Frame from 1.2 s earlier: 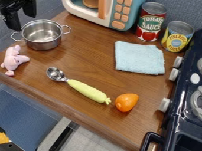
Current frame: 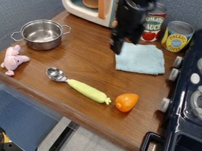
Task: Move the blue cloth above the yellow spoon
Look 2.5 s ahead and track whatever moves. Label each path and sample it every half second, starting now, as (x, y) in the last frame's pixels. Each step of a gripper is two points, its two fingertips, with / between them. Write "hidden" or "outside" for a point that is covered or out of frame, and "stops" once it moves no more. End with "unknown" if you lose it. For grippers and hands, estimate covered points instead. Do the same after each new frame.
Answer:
light blue cloth: (140, 58) (139, 58) (136, 55) (111, 45) (92, 41) (79, 53)
black robot gripper: (116, 54)/(135, 44) (126, 60)/(142, 53) (122, 57)/(136, 50) (98, 48)/(111, 40) (78, 46)/(91, 37) (63, 59)/(78, 48)

